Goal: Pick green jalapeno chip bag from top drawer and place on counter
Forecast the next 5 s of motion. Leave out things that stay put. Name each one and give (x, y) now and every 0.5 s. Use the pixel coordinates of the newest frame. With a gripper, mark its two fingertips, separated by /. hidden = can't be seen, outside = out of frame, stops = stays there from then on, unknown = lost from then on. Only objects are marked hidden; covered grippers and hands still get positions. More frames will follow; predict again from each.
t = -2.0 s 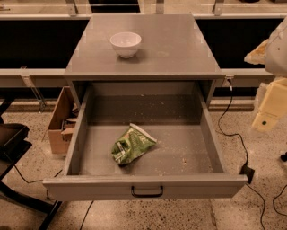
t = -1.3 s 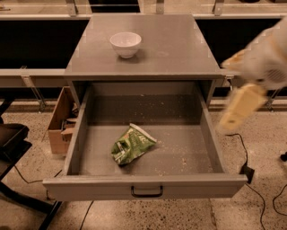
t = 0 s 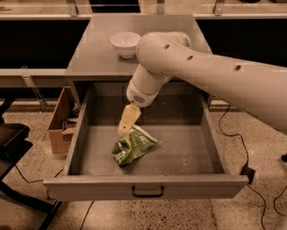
green jalapeno chip bag: (133, 145) (133, 145) (133, 145) (133, 145) (133, 145) (127, 151) (125, 150) (122, 138) (128, 115) (143, 88) (157, 65)
robot gripper: (122, 134)/(128, 116) (120, 137)/(127, 119) (118, 146)/(125, 128) (117, 154)/(125, 136) (116, 158)/(124, 141) (114, 158)/(120, 148) (114, 155)/(117, 150) (112, 141)/(114, 136) (119, 117)/(121, 112) (134, 88)/(136, 84) (149, 64)/(151, 60)

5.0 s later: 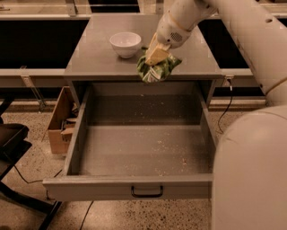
green jalapeno chip bag: (157, 65) (163, 46) (163, 41) (163, 36) (163, 27) (176, 25) (187, 29) (188, 33) (188, 33) (184, 47) (184, 48)
robot gripper: (149, 64)/(151, 60) (155, 46)/(156, 42) (155, 40)/(156, 36) (154, 36)/(156, 32) (155, 27)/(157, 24) (167, 26)/(168, 22) (179, 28)/(180, 24) (181, 31)/(182, 28) (181, 32)/(182, 28) (174, 41)/(180, 31) (168, 46)/(178, 31)

